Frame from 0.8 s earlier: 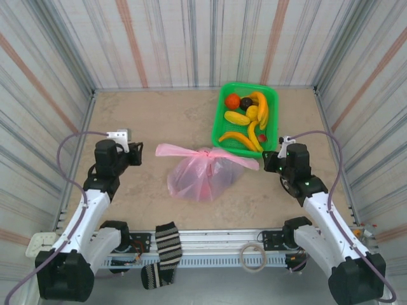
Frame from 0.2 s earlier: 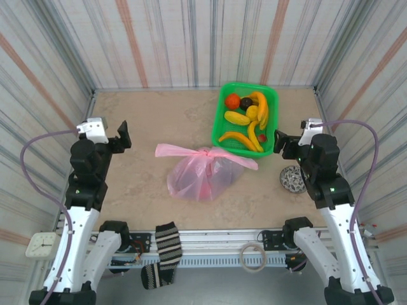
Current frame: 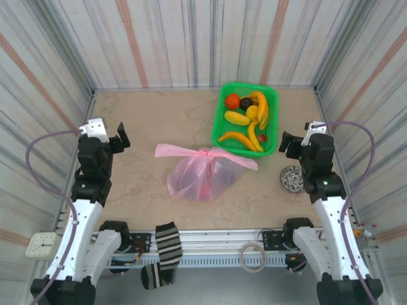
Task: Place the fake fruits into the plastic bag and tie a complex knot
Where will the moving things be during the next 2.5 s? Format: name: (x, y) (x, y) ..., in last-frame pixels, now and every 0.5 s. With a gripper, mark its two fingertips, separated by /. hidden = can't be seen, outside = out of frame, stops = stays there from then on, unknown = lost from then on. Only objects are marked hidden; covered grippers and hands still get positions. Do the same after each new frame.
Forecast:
robot's left gripper: (95, 130)/(121, 125) (100, 147)/(123, 139) (103, 150)/(125, 144) (113, 150)/(135, 148) (127, 145)/(148, 146) (125, 143)/(146, 143)
robot's right gripper: (284, 133)/(310, 138) (290, 143)/(310, 152) (272, 142)/(292, 145) stops

